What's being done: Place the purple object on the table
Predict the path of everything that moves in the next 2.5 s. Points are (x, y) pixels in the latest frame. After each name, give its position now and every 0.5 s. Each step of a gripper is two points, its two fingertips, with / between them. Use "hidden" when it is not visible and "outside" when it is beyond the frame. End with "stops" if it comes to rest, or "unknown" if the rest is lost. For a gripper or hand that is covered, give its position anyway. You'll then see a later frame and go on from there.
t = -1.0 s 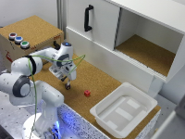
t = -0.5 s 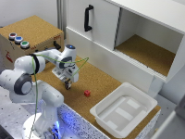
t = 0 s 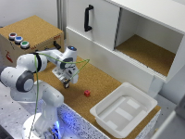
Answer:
dark purple object: (66, 86) (67, 84) (71, 83) (75, 82) (78, 80) (82, 79)
gripper: (69, 83)/(64, 79) (68, 81)/(66, 79) (71, 79)/(69, 77) (78, 78)/(75, 76) (84, 76)/(81, 74) (84, 76)/(81, 74)

